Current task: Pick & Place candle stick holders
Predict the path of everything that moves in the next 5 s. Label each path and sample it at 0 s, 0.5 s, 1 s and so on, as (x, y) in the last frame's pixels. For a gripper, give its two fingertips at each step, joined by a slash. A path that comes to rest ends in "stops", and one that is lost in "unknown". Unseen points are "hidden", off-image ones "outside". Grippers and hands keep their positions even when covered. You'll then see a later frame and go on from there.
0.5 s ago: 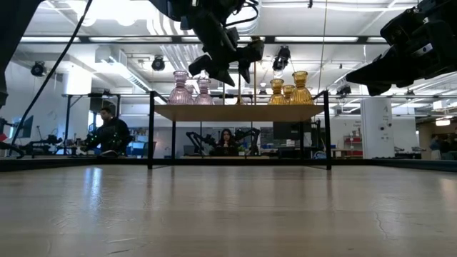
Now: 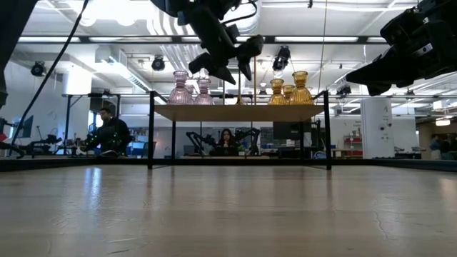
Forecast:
robot's left gripper: (235, 81)/(250, 77) (236, 68)/(250, 61) (238, 1)/outside outside outside (130, 10)/(129, 9) (110, 45)/(109, 44) (110, 65)/(109, 64) stops

